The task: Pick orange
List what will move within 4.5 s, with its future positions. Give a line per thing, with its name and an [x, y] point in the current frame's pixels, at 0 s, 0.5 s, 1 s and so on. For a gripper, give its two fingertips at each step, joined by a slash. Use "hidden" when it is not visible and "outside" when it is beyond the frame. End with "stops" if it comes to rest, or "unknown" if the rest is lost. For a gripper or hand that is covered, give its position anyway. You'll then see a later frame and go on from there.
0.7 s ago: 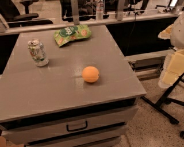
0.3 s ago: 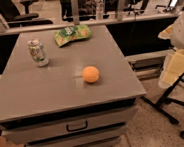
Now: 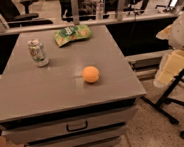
robot gripper: [156, 85]/[157, 36] [140, 84]/[146, 39] [131, 82]/[140, 39] [125, 82]/[135, 39] [113, 86]/[122, 45] [100, 90]/[108, 51] [90, 91]/[99, 53] [85, 90]/[93, 56] [82, 86]/[87, 62] [81, 80]/[83, 65]

